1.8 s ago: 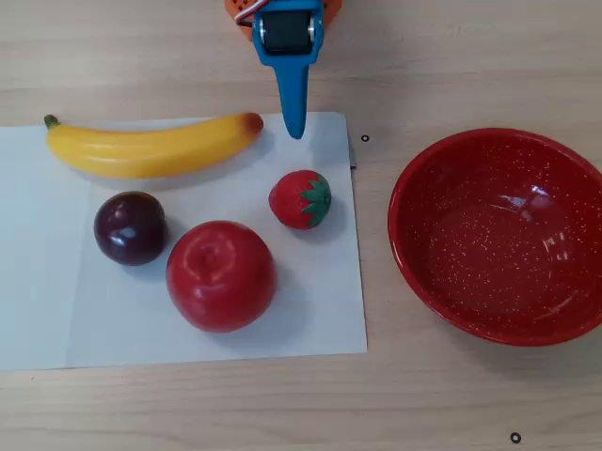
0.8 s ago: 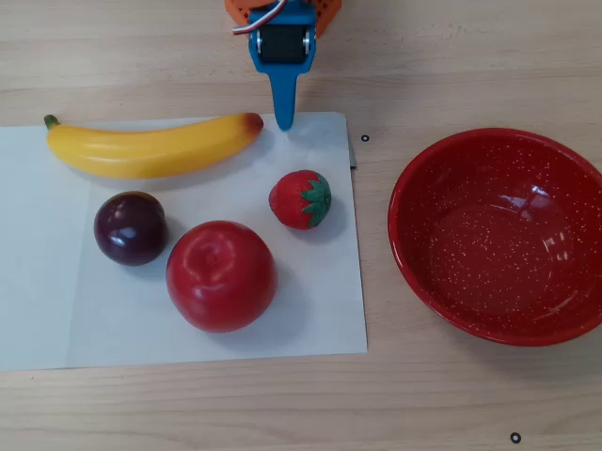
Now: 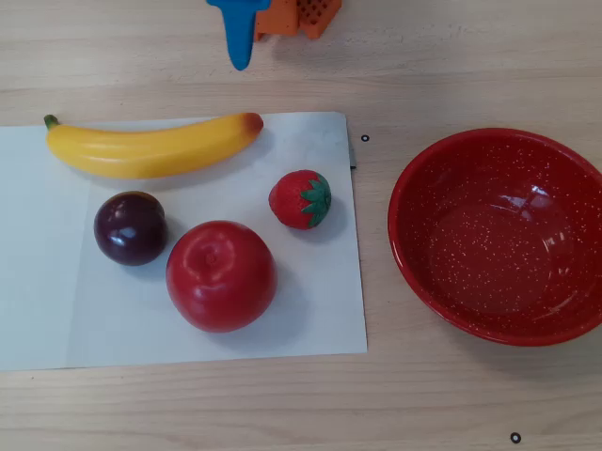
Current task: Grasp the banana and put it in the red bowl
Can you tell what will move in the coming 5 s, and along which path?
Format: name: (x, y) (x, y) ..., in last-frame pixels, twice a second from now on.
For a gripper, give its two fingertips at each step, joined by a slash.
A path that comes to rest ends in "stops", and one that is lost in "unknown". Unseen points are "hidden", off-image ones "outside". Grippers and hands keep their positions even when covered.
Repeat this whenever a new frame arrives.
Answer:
yellow banana: (154, 150) (154, 150) (154, 150) (154, 150) (154, 150) (154, 150) (154, 150) (151, 149) (141, 137) (130, 110) (184, 109)
blue robot gripper: (241, 69)/(242, 63) (184, 76)/(192, 70) (166, 126)/(171, 90) (147, 176)/(151, 109) (145, 203)/(145, 120) (154, 215)/(148, 124) (159, 216)/(150, 127) (159, 199)/(151, 128) (154, 180)/(148, 119) (141, 159)/(138, 93) (206, 163)/(202, 91)

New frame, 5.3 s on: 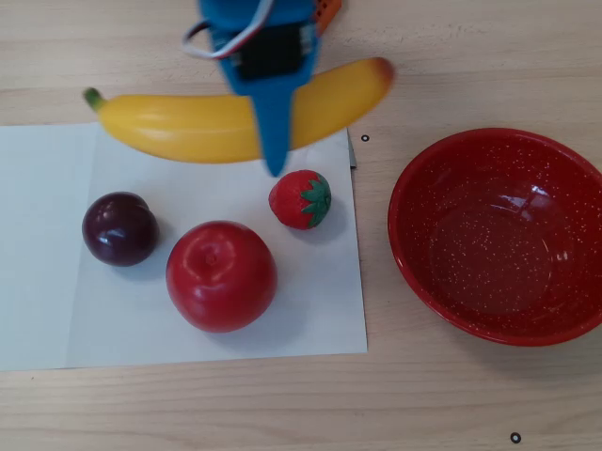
yellow banana: (242, 119) (393, 99) (491, 140) (494, 195) (510, 209) (523, 220) stops
blue robot gripper: (276, 174)/(270, 99) (453, 145)/(407, 74) (552, 173)/(504, 113) (556, 222)/(499, 166) (514, 188)/(482, 160) (461, 147)/(452, 141) (369, 90)/(364, 85) (295, 93)/(294, 88) (286, 138)/(286, 131) (291, 147)/(291, 139) (287, 143)/(287, 135)

